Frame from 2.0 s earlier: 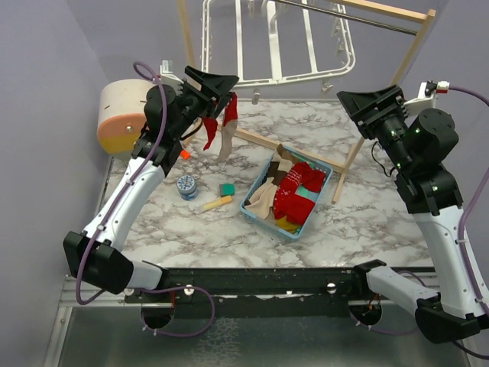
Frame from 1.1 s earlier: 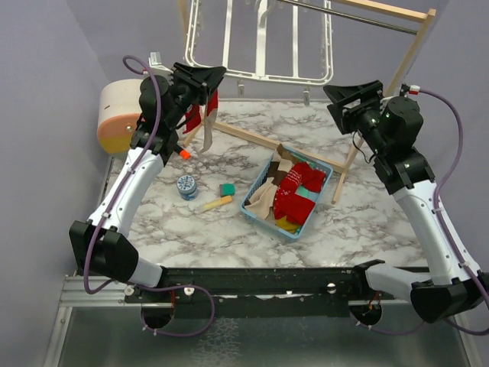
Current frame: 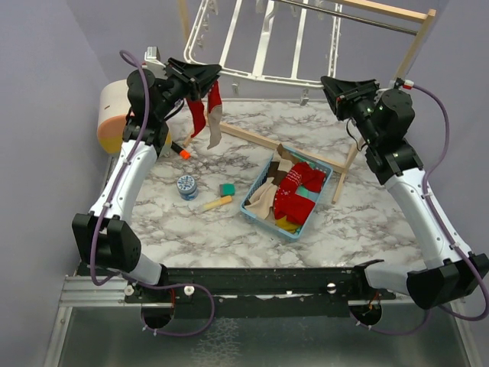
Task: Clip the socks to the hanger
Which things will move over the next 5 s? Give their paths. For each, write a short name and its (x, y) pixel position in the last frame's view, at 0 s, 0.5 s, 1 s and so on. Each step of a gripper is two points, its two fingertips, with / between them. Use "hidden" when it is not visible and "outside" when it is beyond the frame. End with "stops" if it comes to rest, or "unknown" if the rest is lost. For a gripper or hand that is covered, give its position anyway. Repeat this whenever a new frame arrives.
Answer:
white clip hanger: (267, 28) (270, 28) (274, 30) (278, 32) (278, 32) (275, 35) (271, 39) (274, 38) (279, 35) (280, 33) (281, 31)
red sock: (197, 109) (206, 102) (203, 93) (201, 84) (200, 83) (189, 73) (190, 69) (196, 83) (204, 94) (205, 97) (207, 101)
red and beige reindeer sock: (215, 115) (216, 120) (214, 117) (212, 115) (213, 109) (206, 106) (207, 101) (208, 106) (213, 115) (217, 119) (222, 124)
robot's left gripper: (219, 69)/(219, 65) (221, 74)/(219, 57) (223, 93)/(223, 78) (251, 97)/(253, 84) (255, 85)/(257, 79) (255, 80)/(256, 77) (250, 75)/(250, 72) (245, 78)/(245, 73) (245, 83)/(245, 72) (244, 89)/(244, 75) (236, 115)/(237, 97)
robot's right gripper: (324, 80)/(324, 82) (326, 80)/(326, 83) (326, 86)/(325, 89) (318, 91)/(318, 94) (316, 93)/(316, 96) (325, 95)/(328, 109) (337, 105)/(346, 117) (341, 113)/(354, 121) (344, 115)/(358, 123) (346, 117)/(361, 125) (344, 127)/(360, 134)

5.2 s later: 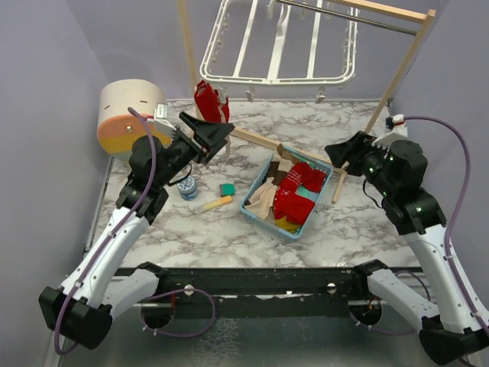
white clip hanger: (281, 31) (281, 36) (281, 42) (277, 44) (279, 42) (279, 41) (280, 39) (280, 41) (280, 39) (279, 35) (279, 34)
red sock: (207, 102) (210, 113) (218, 124) (231, 126) (225, 120) (221, 119) (217, 117) (222, 125) (220, 121) (217, 115) (211, 109)
red and beige reindeer sock: (224, 126) (233, 131) (244, 136) (258, 137) (248, 136) (246, 135) (245, 133) (241, 137) (239, 136) (239, 135) (228, 127)
robot's left gripper: (226, 138)/(233, 124) (218, 180)/(236, 174) (213, 172)/(234, 169) (214, 167)/(235, 164) (214, 130)/(234, 128) (217, 124)/(236, 122) (220, 129)/(239, 130) (249, 111)/(256, 101) (233, 93)/(236, 85) (218, 73)/(219, 64) (213, 66)/(213, 57)
robot's right gripper: (326, 147)/(341, 151) (299, 192)/(314, 193) (296, 201)/(309, 200) (297, 177)/(312, 178) (324, 104)/(334, 114) (346, 95)/(363, 101) (311, 137)/(329, 135) (334, 114)/(345, 120) (336, 108)/(346, 117) (344, 98)/(351, 113) (350, 74)/(355, 92)

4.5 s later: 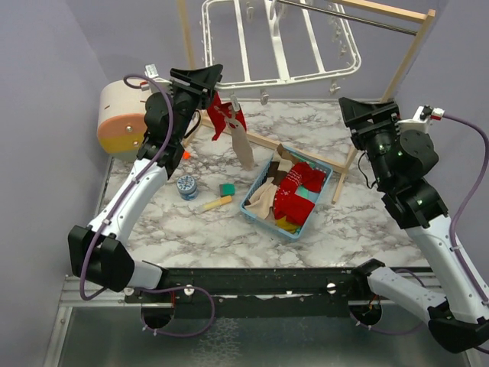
white clip hanger: (279, 35) (279, 34) (280, 33) (282, 33) (282, 37) (278, 40) (273, 44) (269, 44) (277, 46) (282, 48) (281, 49)
red sock: (217, 115) (211, 109) (205, 102) (206, 99) (201, 88) (192, 77) (188, 62) (183, 51) (205, 66) (217, 82) (214, 84)
red and beige reindeer sock: (239, 135) (228, 127) (217, 120) (218, 117) (219, 109) (208, 98) (203, 89) (197, 81) (207, 90) (208, 95) (206, 100)
robot's left gripper: (218, 73)/(219, 64) (213, 66)/(213, 57) (212, 60)/(211, 50) (209, 87)/(208, 69) (231, 98)/(234, 82) (249, 91)/(252, 78) (253, 76)/(253, 75) (232, 69)/(231, 67) (235, 66)/(233, 57) stops
robot's right gripper: (344, 98)/(350, 114) (350, 74)/(355, 92) (338, 68)/(341, 79) (331, 73)/(332, 76) (325, 82)/(326, 85) (318, 85)/(318, 88) (314, 89)/(317, 103) (330, 82)/(332, 96) (334, 81)/(336, 96) (329, 79)/(331, 95) (338, 75)/(338, 90)

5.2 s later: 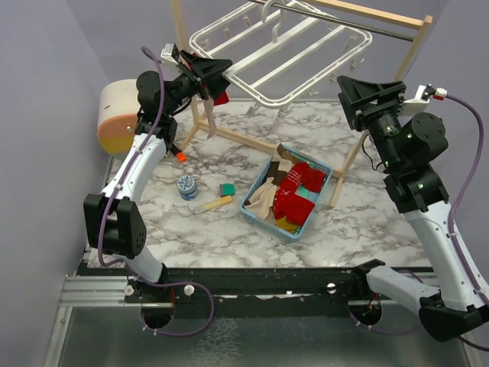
white clip hanger: (280, 49) (279, 46) (277, 43) (275, 38) (275, 36) (276, 40) (275, 40) stops
red sock: (214, 83) (209, 91) (206, 101) (205, 108) (205, 106) (210, 104) (203, 103) (197, 102) (199, 108) (202, 112) (202, 111)
red and beige reindeer sock: (209, 106) (214, 112) (218, 119) (219, 125) (220, 125) (221, 125) (218, 126) (215, 126) (220, 130) stops
red Santa sock: (293, 204) (293, 204) (293, 204) (293, 204) (293, 204) (293, 204) (293, 204) (293, 204) (292, 203) (292, 191) (295, 184)
robot's left gripper: (232, 73)/(229, 60) (229, 84)/(225, 70) (229, 84)/(225, 70) (229, 84)/(225, 70) (229, 84)/(225, 70) (228, 93)/(223, 76) (226, 133)/(227, 122) (217, 183)/(233, 179) (219, 185)/(236, 186) (235, 190)/(249, 197) (265, 198)/(273, 215)
robot's right gripper: (342, 77)/(342, 92) (346, 103)/(352, 115) (345, 113)/(353, 123) (343, 113)/(352, 123) (343, 113)/(352, 123) (342, 123)/(354, 131) (315, 163)/(328, 165) (294, 198)/(309, 197) (295, 209)/(298, 208) (299, 175)/(299, 175) (307, 177)/(307, 177)

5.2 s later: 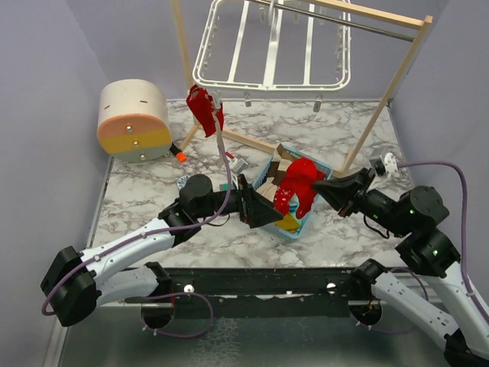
red Santa sock: (297, 185) (289, 178) (286, 177) (286, 187) (276, 199) (274, 190) (278, 187) (290, 190) (291, 199) (292, 193) (292, 184)
robot's left gripper: (275, 205)/(283, 216) (281, 199)/(288, 224) (285, 187)/(298, 211) (299, 202)/(299, 202) (278, 194)/(278, 194) (271, 178)/(271, 178) (273, 174)/(273, 174) (261, 181)/(262, 178) (266, 173)/(281, 196) (286, 187)/(292, 210) (294, 183)/(296, 192)
robot's right gripper: (312, 182)/(312, 182) (301, 169)/(301, 169) (295, 168)/(295, 168) (291, 173)/(295, 169) (314, 187)/(324, 178) (293, 188)/(299, 188) (283, 184)/(285, 186) (287, 180)/(287, 180) (292, 175)/(292, 175) stops

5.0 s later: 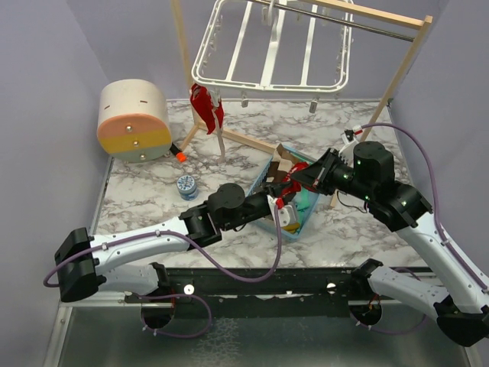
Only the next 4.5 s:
red Santa sock: (292, 183) (294, 183) (297, 186) (294, 195) (293, 196) (292, 196) (290, 196) (289, 197) (295, 190) (294, 194)
robot's left gripper: (294, 183)/(296, 192) (293, 178)/(298, 191) (293, 182)/(293, 182) (289, 188)/(289, 188) (306, 187)/(306, 187) (300, 186)/(300, 186) (297, 185)/(297, 185) (295, 186)/(296, 187) (287, 181)/(298, 195) (291, 179)/(300, 190)
robot's right gripper: (292, 176)/(292, 176) (293, 176)/(293, 176) (294, 170)/(301, 177) (313, 166)/(326, 164) (304, 170)/(316, 167) (297, 172)/(304, 171) (296, 176)/(300, 175) (295, 177)/(295, 177) (299, 175)/(299, 175) (300, 179)/(300, 179)

